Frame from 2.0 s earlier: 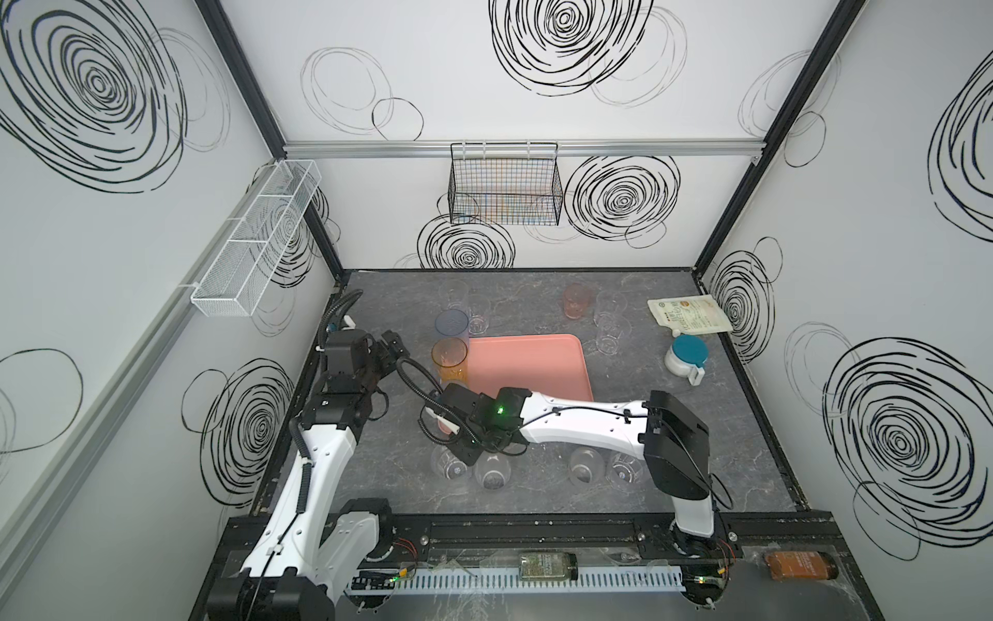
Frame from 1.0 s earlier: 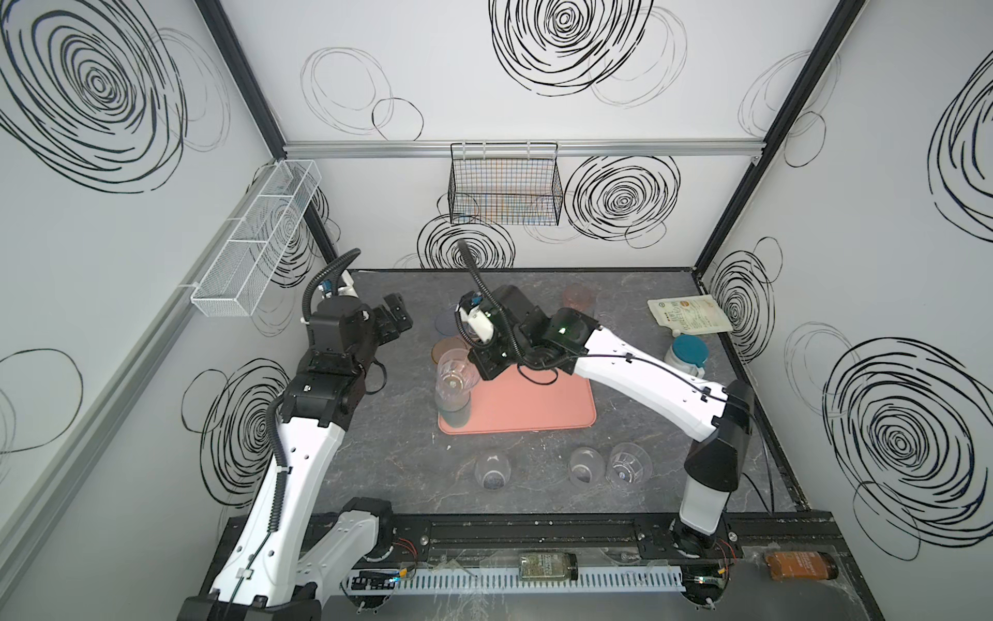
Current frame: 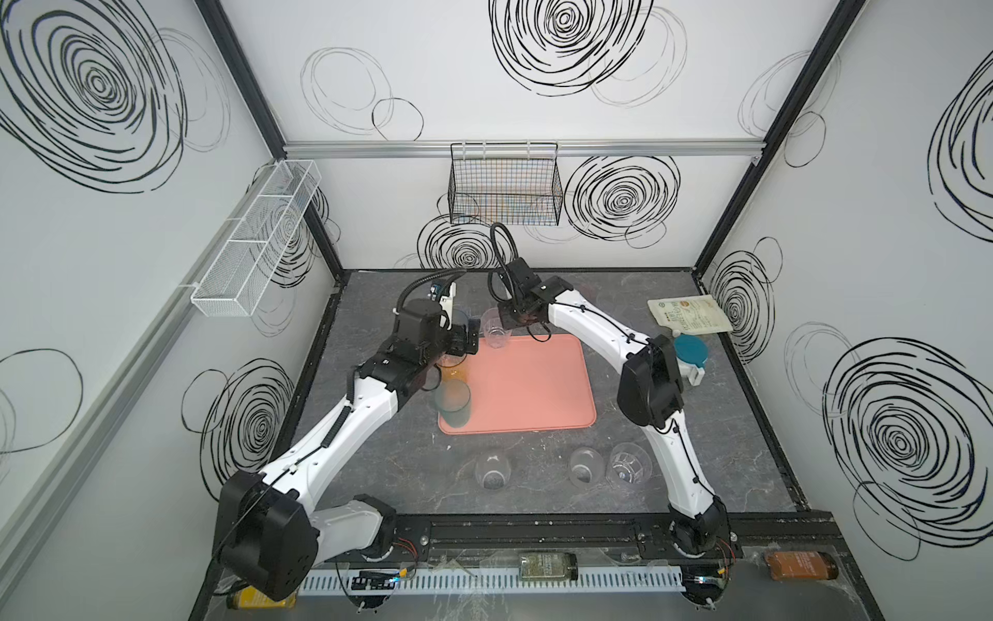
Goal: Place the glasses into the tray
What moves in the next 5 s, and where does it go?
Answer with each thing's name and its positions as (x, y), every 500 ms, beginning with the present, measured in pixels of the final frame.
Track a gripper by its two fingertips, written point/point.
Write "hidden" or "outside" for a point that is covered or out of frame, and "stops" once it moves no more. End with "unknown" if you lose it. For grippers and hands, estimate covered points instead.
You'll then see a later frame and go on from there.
large clear glass: (627, 464) (627, 464) (627, 464) (627, 464) (627, 464) (627, 464) (627, 464) (627, 464) (627, 463) (628, 457) (624, 433)
robot's left gripper: (439, 316)/(478, 323) (441, 318)/(480, 325) (441, 323)/(479, 329) (443, 324)/(480, 330) (446, 324)/(483, 330) (493, 332)/(527, 347) (586, 410)/(606, 435) (619, 433)/(635, 456) (621, 444)/(632, 463) (625, 448)/(626, 452) (613, 418)/(614, 420)
robot's right gripper: (509, 319)/(509, 319) (502, 328)/(503, 327) (501, 329)/(501, 329) (496, 331)/(497, 330) (489, 330)/(503, 329) (543, 329)/(560, 329) (602, 337)/(618, 342) (613, 344)/(628, 351) stops

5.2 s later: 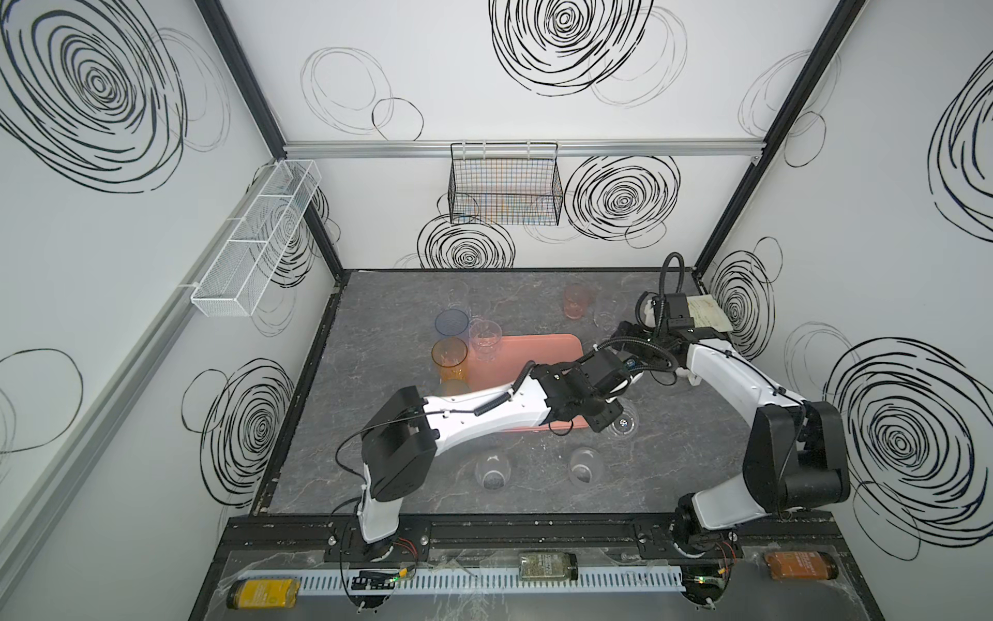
large clear glass: (621, 416) (563, 388) (505, 361) (498, 363) (496, 367) (495, 369) (495, 369) (495, 369) (491, 369) stops
robot's left gripper: (610, 402)/(611, 404) (560, 374)/(562, 376) (489, 349)/(490, 350) (485, 355)/(486, 356) (482, 358)/(484, 359) (478, 353)/(489, 360) (481, 343)/(495, 352) (460, 319)/(479, 325) (436, 319)/(459, 323) (436, 318)/(459, 323) (417, 313)/(455, 316)
robot's right gripper: (609, 339)/(638, 353) (599, 332)/(630, 345) (564, 340)/(597, 346) (541, 384)/(574, 376) (537, 385)/(569, 375) (537, 386)/(569, 376) (537, 383)/(569, 373) (523, 377)/(555, 370) (503, 383)/(535, 375) (497, 382)/(529, 373) (543, 332)/(573, 329)

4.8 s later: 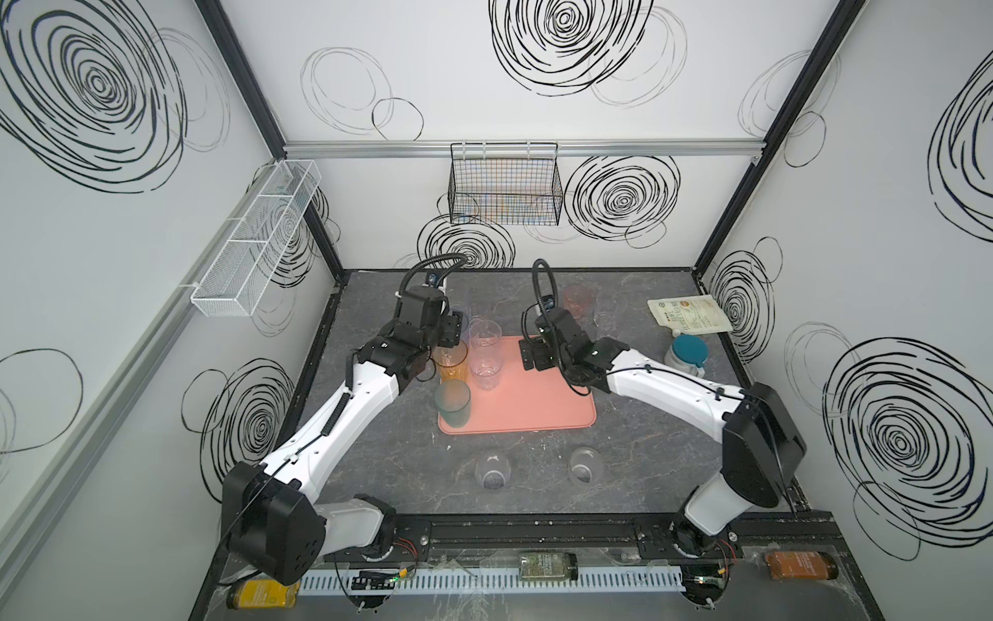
clear tumbler: (607, 340) hidden (607, 340) (607, 340) (607, 340) (607, 340) (605, 341) (595, 346) (550, 371) (512, 401) (494, 403)
robot's left gripper: (425, 312)/(455, 316) (411, 318)/(451, 320) (446, 343)/(480, 349) (512, 353)/(544, 369) (554, 369)/(582, 389) (553, 366)/(581, 387) (552, 365)/(581, 386) (536, 348)/(566, 372) (477, 354)/(510, 375) (428, 365)/(465, 373) (427, 368)/(464, 375)
robot's right gripper: (522, 348)/(558, 339) (544, 330)/(566, 331) (528, 312)/(548, 316) (607, 311)/(626, 317) (631, 320)/(642, 326) (625, 331)/(630, 334) (625, 337)/(626, 337) (614, 336)/(616, 336) (566, 360)/(567, 360) (526, 396)/(527, 395) (509, 397)/(510, 396)

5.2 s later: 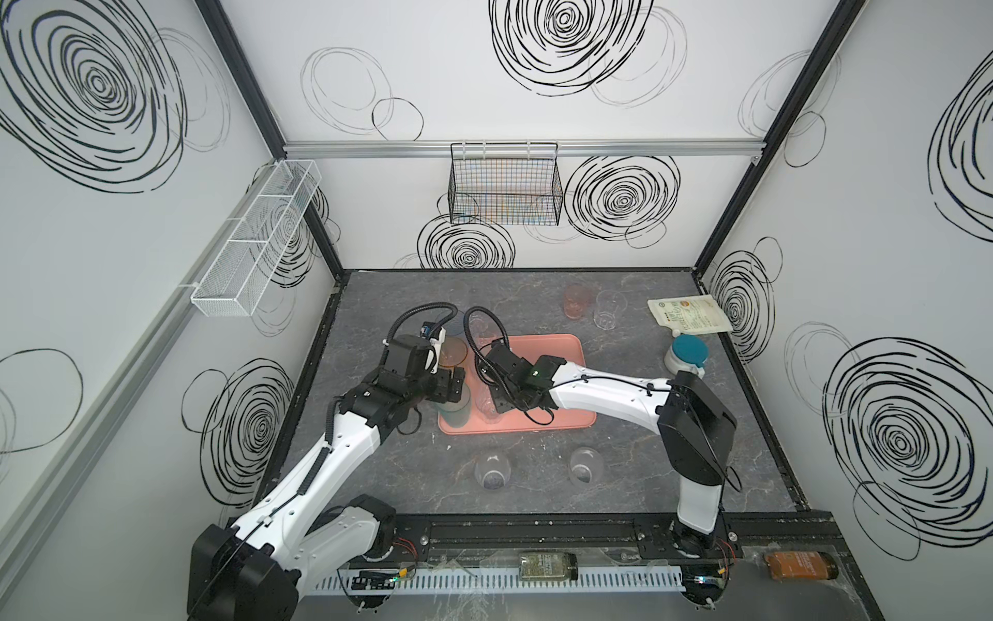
clear tumbler: (605, 314) (605, 314) hidden (605, 314) (605, 314) (605, 314) (605, 314) (603, 315) (582, 325) (544, 338) (523, 341)
robot's left gripper: (426, 368)/(463, 375) (426, 367)/(463, 373) (439, 341)/(477, 351) (477, 318)/(511, 331) (545, 314)/(574, 335) (559, 339)/(584, 363) (553, 345)/(578, 369) (543, 328)/(571, 354) (503, 323)/(534, 346) (455, 328)/(491, 342) (449, 337)/(485, 348)
robot's right gripper: (503, 395)/(504, 395) (492, 397)/(504, 393) (520, 345)/(537, 343) (592, 297)/(609, 300) (617, 298)/(629, 303) (619, 305)/(628, 310) (621, 313)/(623, 314) (624, 314)/(626, 315) (600, 323)/(602, 323) (556, 335)/(558, 335) (535, 336)/(537, 336)

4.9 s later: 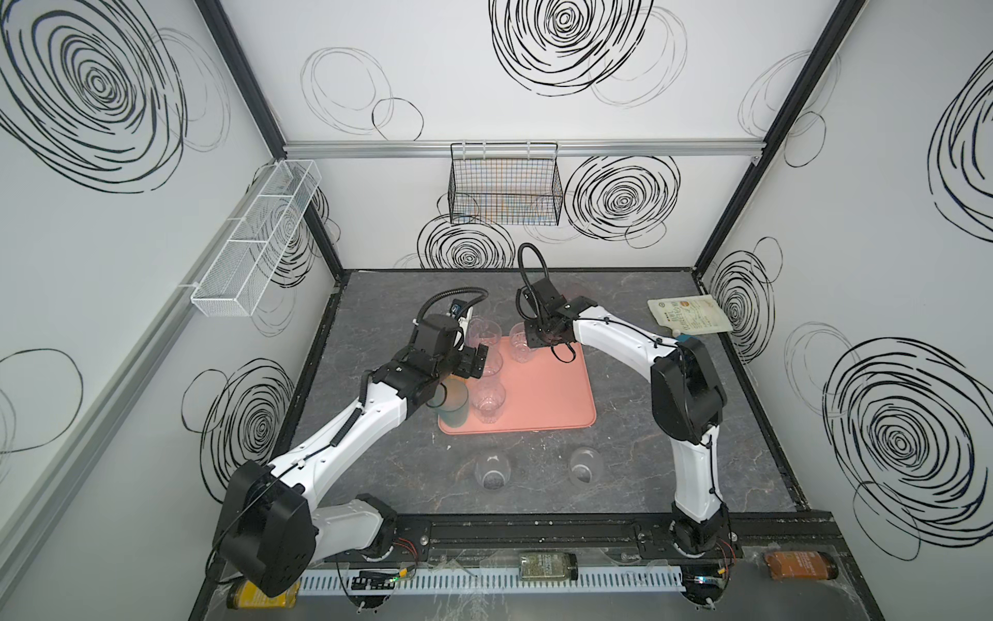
clear tumbler: (476, 318) (476, 318) (476, 318) (476, 318) (476, 318) (476, 318) (476, 318) (476, 318) (476, 318) (478, 312) (484, 297)
robot's left gripper: (448, 338)/(484, 349) (451, 338)/(487, 348) (451, 338)/(487, 349) (442, 333)/(480, 343) (435, 335)/(473, 344) (430, 341)/(469, 348) stops
robot's right gripper: (536, 337)/(538, 337) (531, 335)/(533, 335) (527, 334)/(536, 333) (522, 311)/(537, 310) (516, 301)/(531, 300) (499, 291)/(518, 290) (487, 295)/(504, 294) (479, 294)/(493, 293) (480, 299)/(489, 298) (488, 297)/(492, 297) (494, 293)/(497, 292)

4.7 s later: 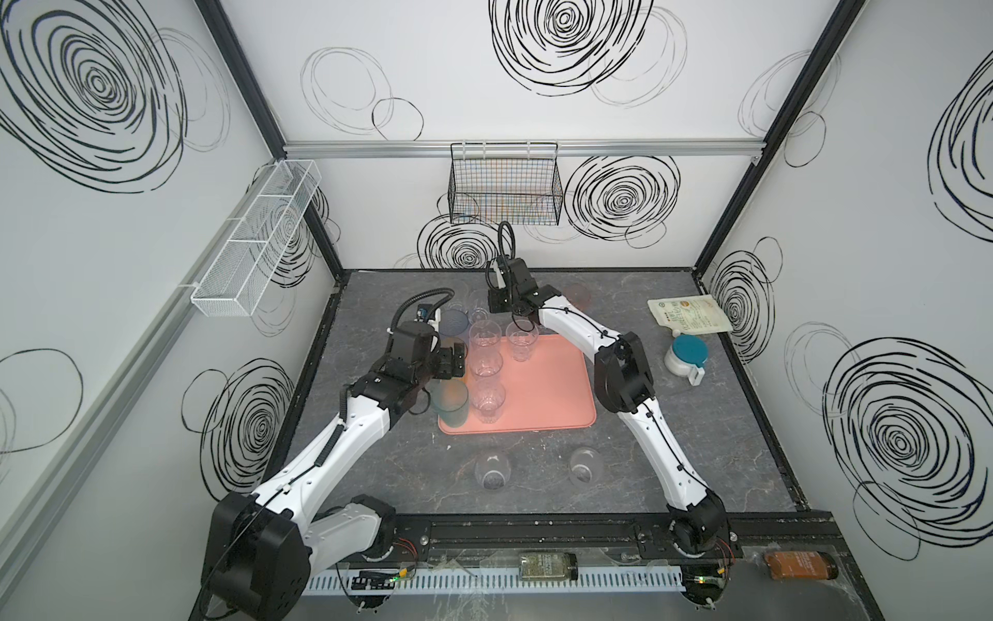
clear tumbler: (479, 310) (487, 287) (500, 279) (526, 279) (559, 318) (564, 358) (551, 381) (534, 383) (524, 376) stops
robot's left gripper: (426, 347)/(463, 348) (423, 345)/(461, 347) (412, 320)/(452, 322) (432, 305)/(475, 316) (482, 316)/(521, 333) (483, 341)/(519, 358) (473, 345)/(510, 361) (466, 343)/(504, 358) (461, 342)/(499, 355) stops
robot's right gripper: (490, 297)/(494, 297) (499, 277)/(501, 277) (512, 271)/(515, 271) (539, 271)/(542, 271) (579, 313)/(582, 313) (583, 356)/(585, 356) (565, 375)/(568, 375) (549, 379)/(552, 380) (535, 367)/(538, 367) (532, 362)/(537, 363) (532, 349)/(549, 350)

